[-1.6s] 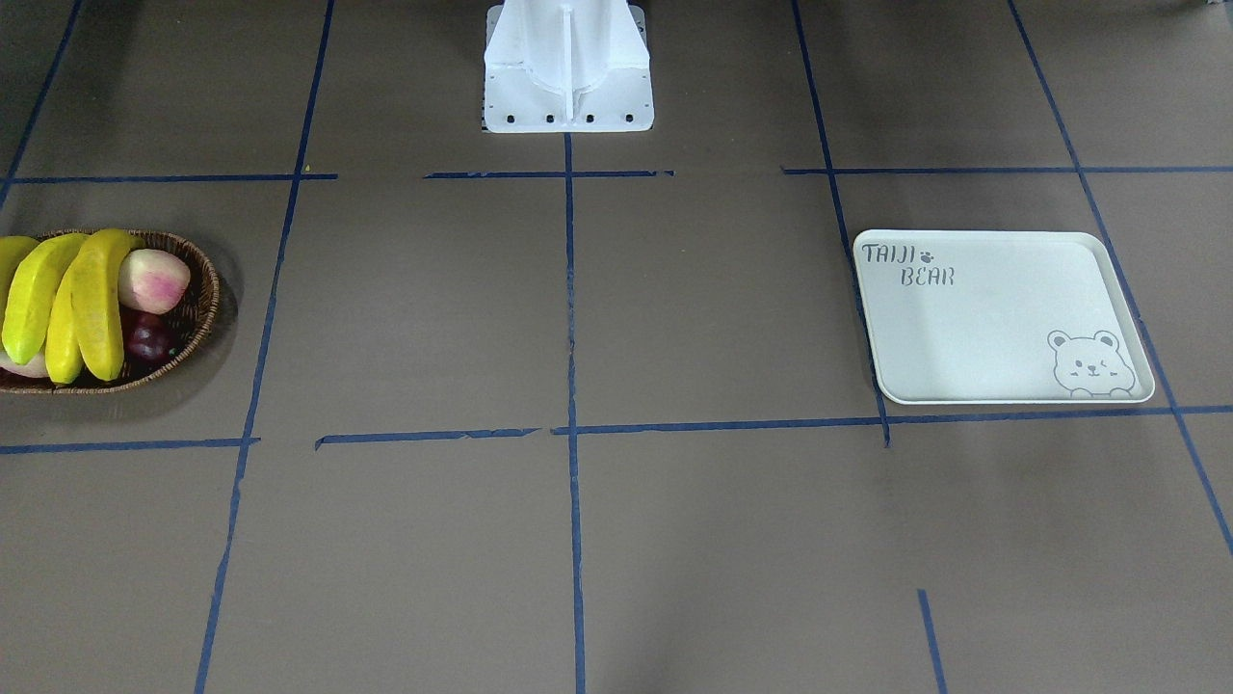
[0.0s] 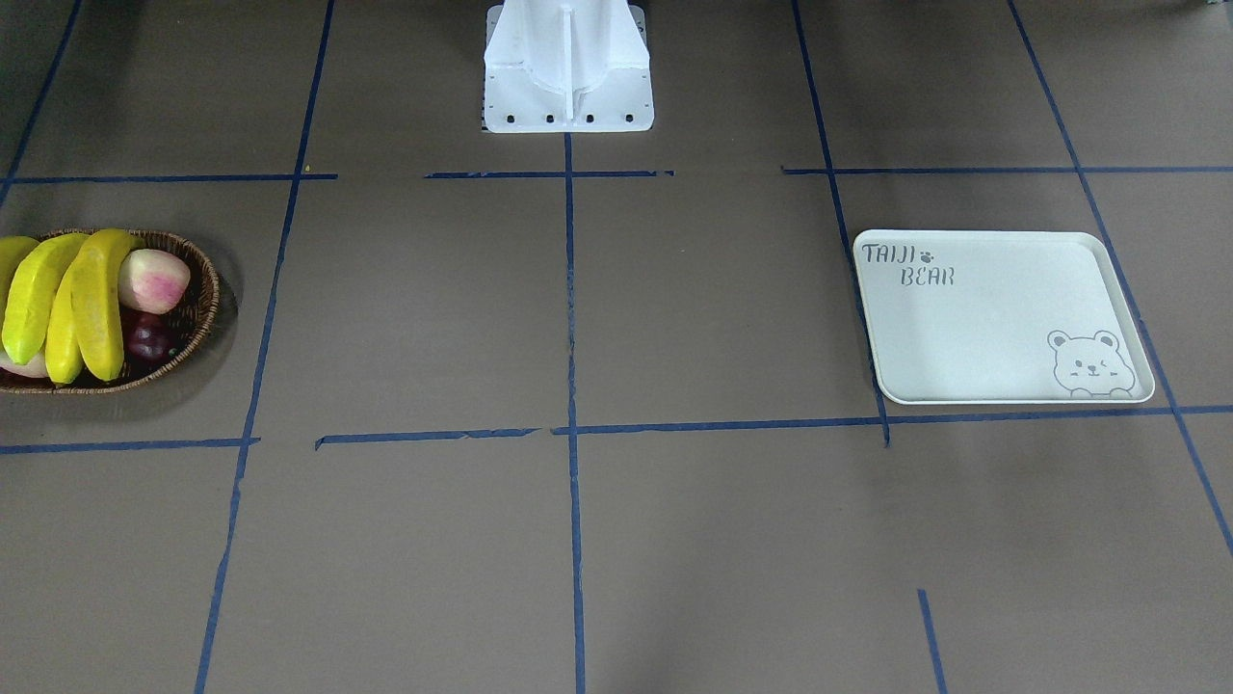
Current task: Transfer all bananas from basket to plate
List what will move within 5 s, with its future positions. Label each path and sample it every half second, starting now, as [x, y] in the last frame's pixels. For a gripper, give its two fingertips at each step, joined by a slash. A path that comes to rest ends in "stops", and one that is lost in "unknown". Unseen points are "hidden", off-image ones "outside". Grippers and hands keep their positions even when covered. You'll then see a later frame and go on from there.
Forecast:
robot's right gripper: outside outside outside outside [48, 226]/outside [116, 230]/[38, 243] [128, 240]/[54, 251] [130, 248]/[66, 257] [129, 252]/[74, 261] [108, 253]/[77, 258] [91, 226]/[60, 233]

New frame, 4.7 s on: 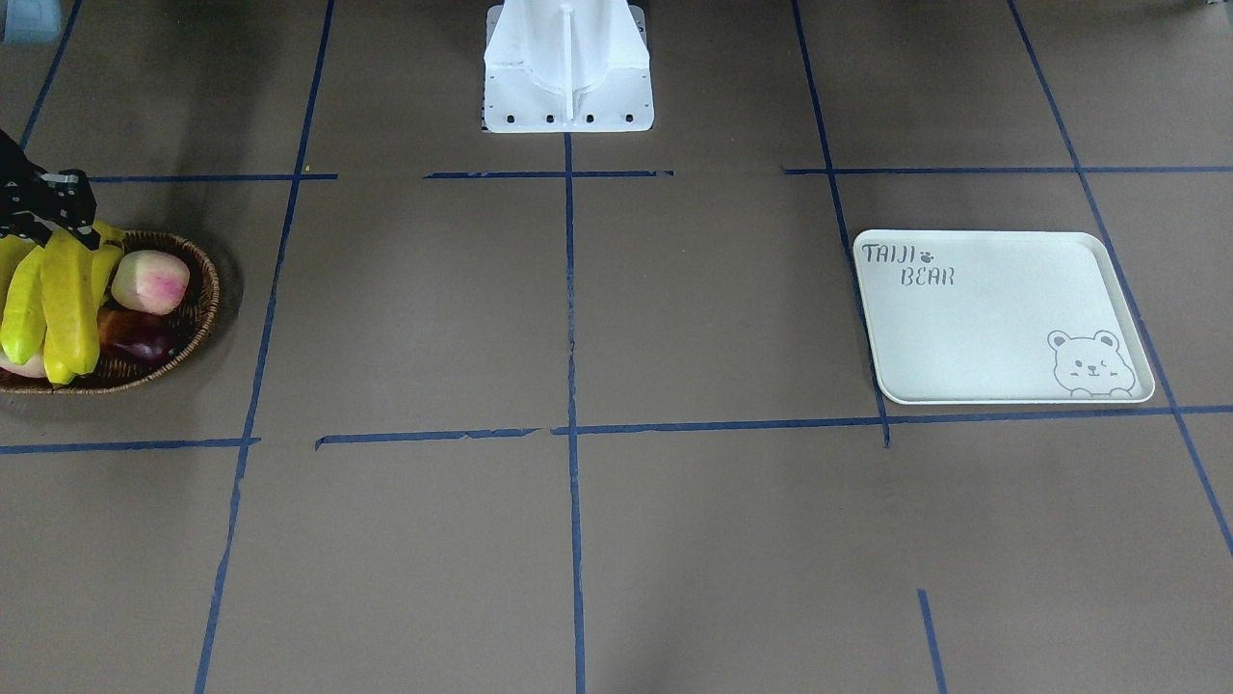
yellow banana: [71, 297] [86, 281] [197, 267] [378, 256] [496, 215] [542, 189] [564, 171] [587, 153] stops
robot's left gripper: outside outside [1225, 255]/[1163, 249] [1054, 265]/[1008, 261] [855, 251]/[818, 246] [724, 230]/[680, 220] [638, 213]/[589, 197] [604, 196]/[555, 179] [601, 189]/[553, 170] [596, 186]/[554, 170] [578, 184]/[560, 177]
robot's right gripper: [97, 244]/[65, 250] [98, 220]/[68, 228] [205, 222]/[177, 230] [405, 208]/[380, 216] [529, 160]/[505, 174] [578, 122]/[554, 138] [595, 98]/[572, 117] [601, 91]/[579, 111] stops

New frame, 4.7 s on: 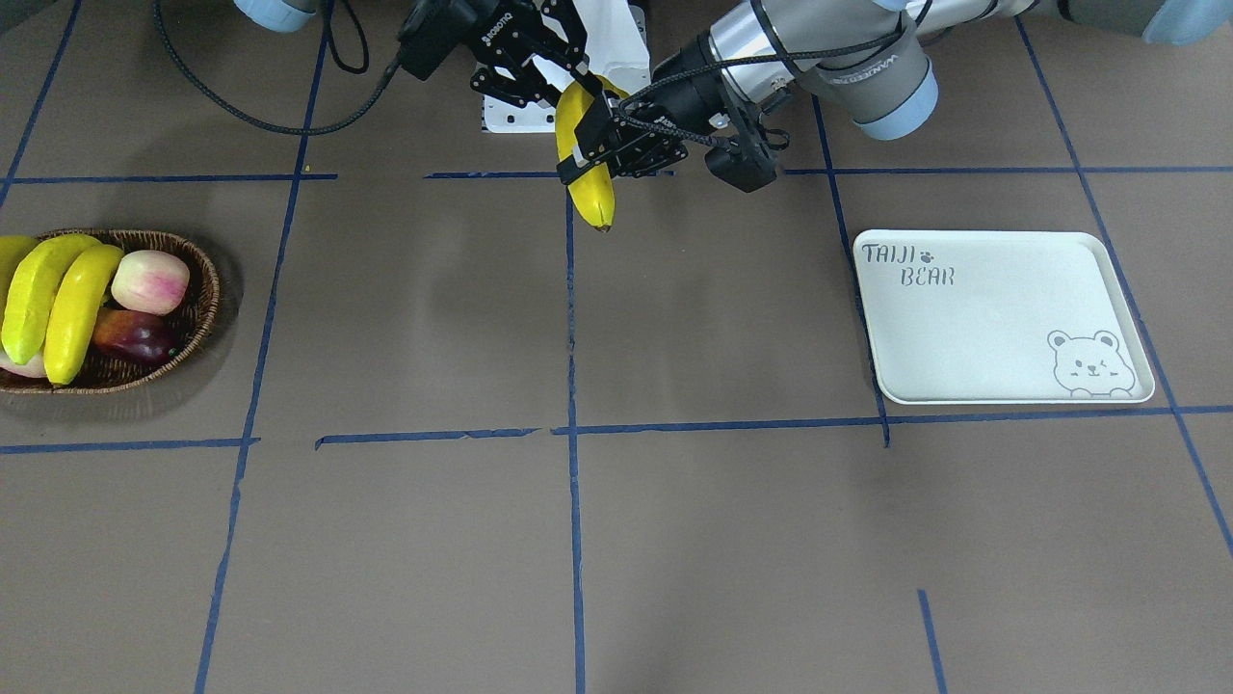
yellow banana: [586, 152] [586, 152] [719, 195] [874, 244] [1029, 293] [1074, 314] [1079, 324] [1083, 333] stops
robot's left gripper: [584, 185]/[557, 175] [579, 184]/[561, 178] [649, 239]/[632, 237] [879, 315]/[863, 317] [1049, 333]/[1031, 337] [1101, 344]/[1083, 350] [1110, 341]/[1083, 351] [1121, 332]/[1069, 348] [1099, 321]/[1049, 334] [1089, 313]/[1042, 327] [1083, 310]/[1037, 323]
robot's right gripper: [600, 93]/[578, 112] [606, 75]/[561, 116] [593, 65]/[536, 115] [500, 136]/[429, 165] [386, 188]/[305, 208] [300, 192]/[219, 215] [290, 194]/[208, 217] [268, 200]/[185, 221] [144, 199]/[61, 217] [33, 189]/outside outside

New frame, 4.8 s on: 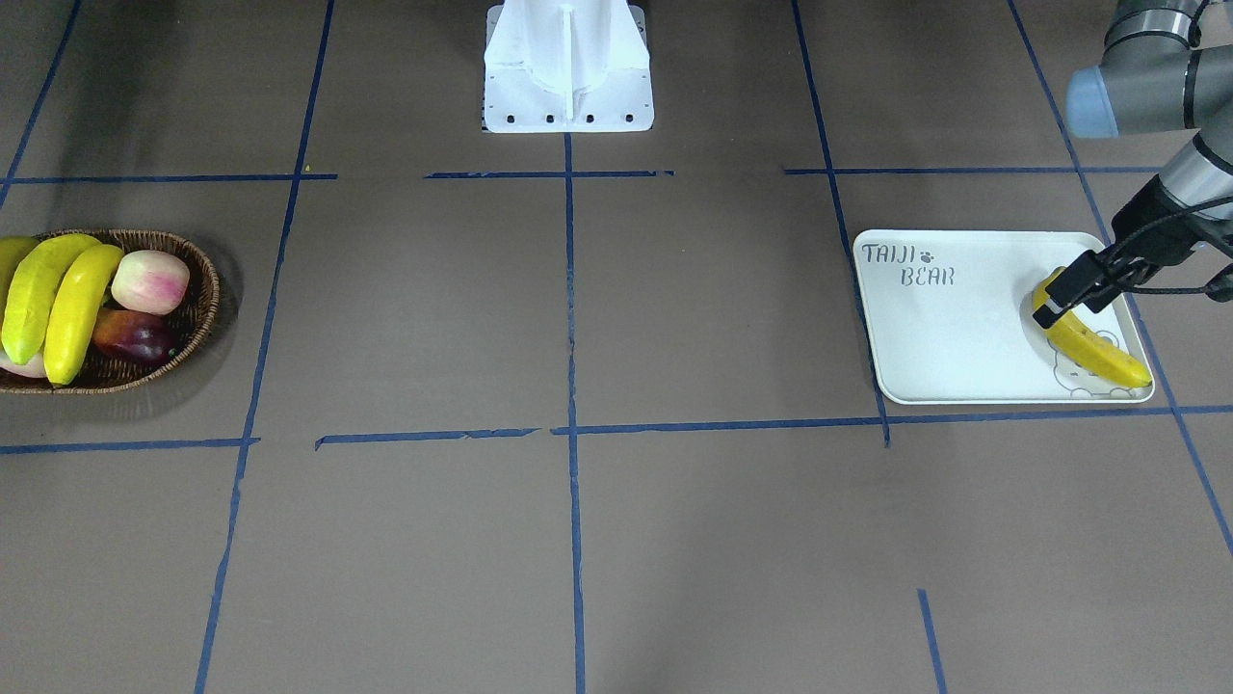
yellow banana: [8, 266] [8, 266] [8, 266] [8, 266] [8, 266] [7, 256] [5, 232] [18, 212] [104, 209] [190, 207] [351, 183]
robot's left gripper: [1085, 310]/[1039, 324] [1082, 309]/[1036, 323] [1082, 309]/[1036, 323] [1083, 309]/[1036, 322] [1083, 308]/[1037, 322] [1083, 308]/[1037, 322] [1082, 308]/[1036, 322] [1082, 308]/[1036, 321] [1073, 305]/[1028, 319] [992, 307]/[951, 321] [837, 283]/[795, 285]
robot's right gripper: outside outside outside [16, 244]/outside [15, 251]/outside [5, 259]/outside outside outside outside [202, 170]/[177, 181] [446, 143]/[423, 156]

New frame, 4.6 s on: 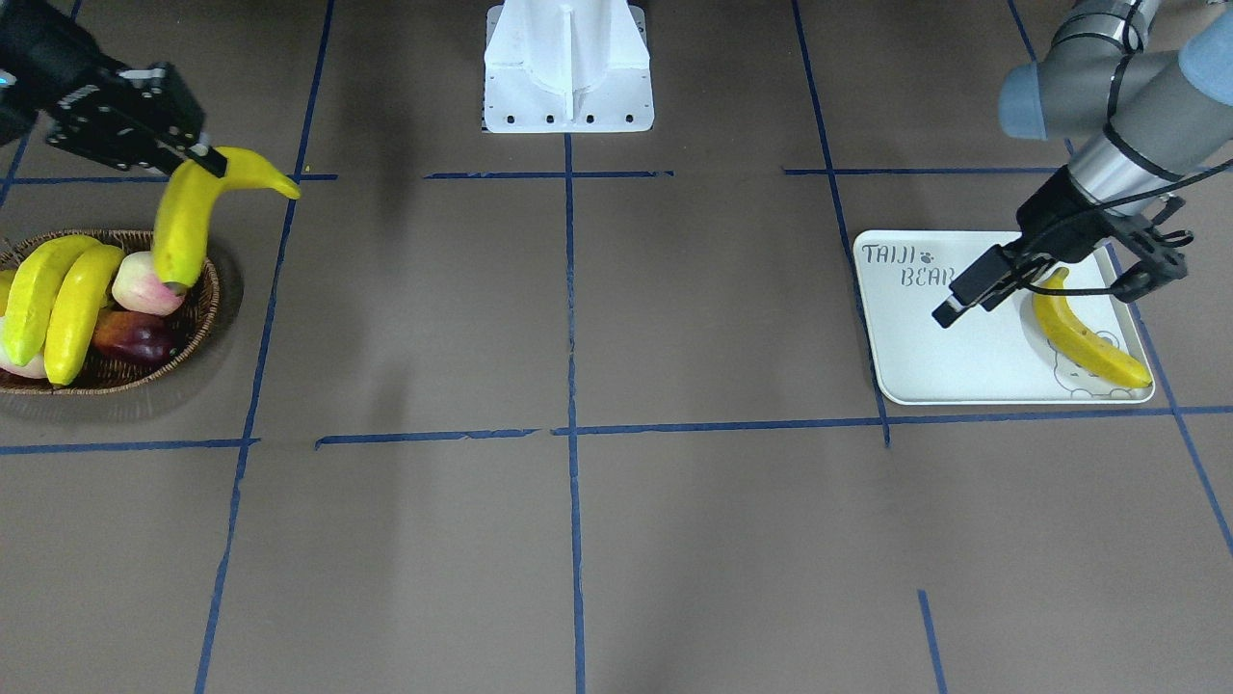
yellow banana: [200, 206] [371, 180] [541, 154] [543, 156] [545, 158] [566, 178] [596, 205] [732, 234] [869, 263] [1005, 292] [1025, 308]
robot's left gripper: [977, 307]/[937, 321] [815, 275]/[773, 275] [660, 204]/[614, 190] [573, 179]/[524, 160] [542, 173]/[511, 160] [538, 166]/[520, 159] [596, 229]/[579, 226] [778, 303]/[762, 306] [959, 309]/[943, 314] [1025, 316]/[1009, 322] [1042, 320]/[1019, 327]
robot's right gripper: [234, 170]/[209, 180] [466, 138]/[442, 152] [553, 119]/[531, 134] [562, 117]/[540, 133] [562, 117]/[539, 132] [568, 95]/[517, 133] [529, 56]/[468, 106] [415, 78]/[353, 122] [330, 155]/[257, 185] [280, 180]/[200, 206] [262, 185]/[182, 210]

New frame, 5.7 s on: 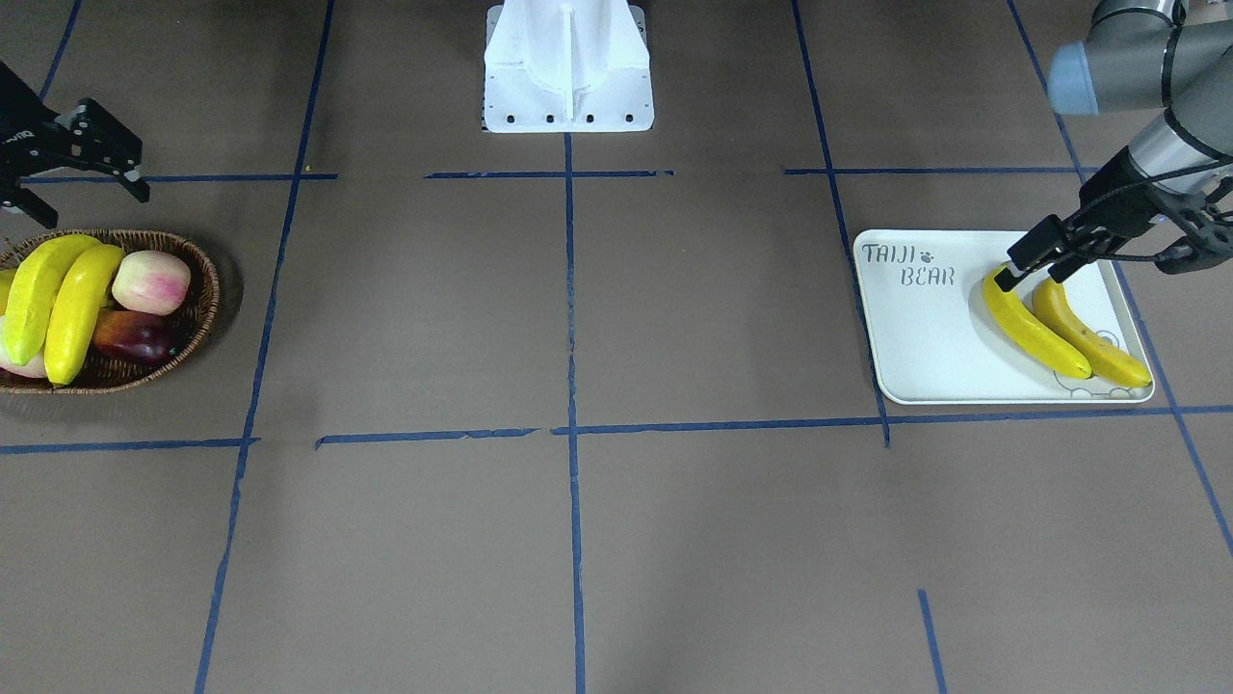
greenish-yellow banana: [37, 291] [37, 291] [37, 291] [36, 292] [35, 294] [34, 296] [26, 278] [19, 241] [59, 221] [208, 238] [357, 256]
robot's left gripper: [1048, 280]/[999, 288] [1022, 273]/[978, 281] [1011, 275]/[968, 284] [1007, 278]/[963, 286] [1006, 277]/[962, 286] [1004, 277]/[961, 286] [1004, 277]/[961, 286] [1004, 277]/[961, 286] [1003, 277]/[960, 286] [956, 279]/[911, 288] [857, 274]/[811, 282]
robot's right gripper: [146, 197]/[62, 222] [46, 186]/outside [16, 217]/outside [65, 228]/[6, 237] [83, 241]/[27, 249] [84, 257]/[46, 262] [65, 260]/[44, 264] [47, 250]/[27, 255] [15, 185]/outside [79, 192]/[58, 204] [345, 219]/[322, 230]

